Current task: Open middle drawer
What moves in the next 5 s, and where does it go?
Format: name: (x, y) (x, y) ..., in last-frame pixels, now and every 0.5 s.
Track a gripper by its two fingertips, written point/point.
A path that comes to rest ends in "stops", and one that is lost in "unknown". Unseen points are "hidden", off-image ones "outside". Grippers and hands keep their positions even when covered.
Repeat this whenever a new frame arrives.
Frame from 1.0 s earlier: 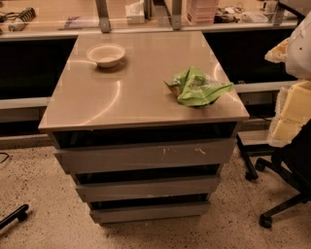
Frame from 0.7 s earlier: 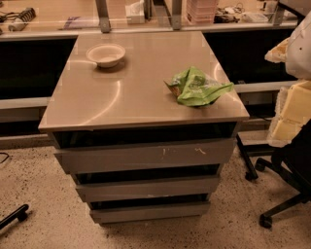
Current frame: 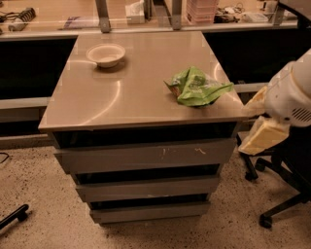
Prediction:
robot gripper: (242, 110)/(241, 150) (234, 133)/(233, 161) (226, 156)/(225, 171) (215, 179)/(215, 186) (201, 204)/(201, 211) (200, 207)/(200, 213) (198, 209)/(198, 215) (193, 208)/(194, 219) (186, 198)/(188, 225) (182, 182)/(188, 230) (178, 175)/(185, 229)

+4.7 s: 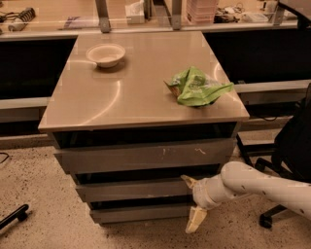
gray drawer: (148, 186) (148, 186) (148, 186) (148, 186) (148, 186) (148, 186) (148, 186) (148, 186) (148, 187) (148, 190) (148, 194)
robot gripper: (181, 176)/(189, 231) (176, 174)/(184, 228) (172, 173)/(179, 225) (169, 171)/(177, 224) (167, 171)/(175, 222) (167, 171)/(175, 222) (167, 172)/(175, 223) (167, 174)/(176, 225) (167, 176)/(176, 228) (168, 181)/(179, 232) (170, 187)/(183, 241)

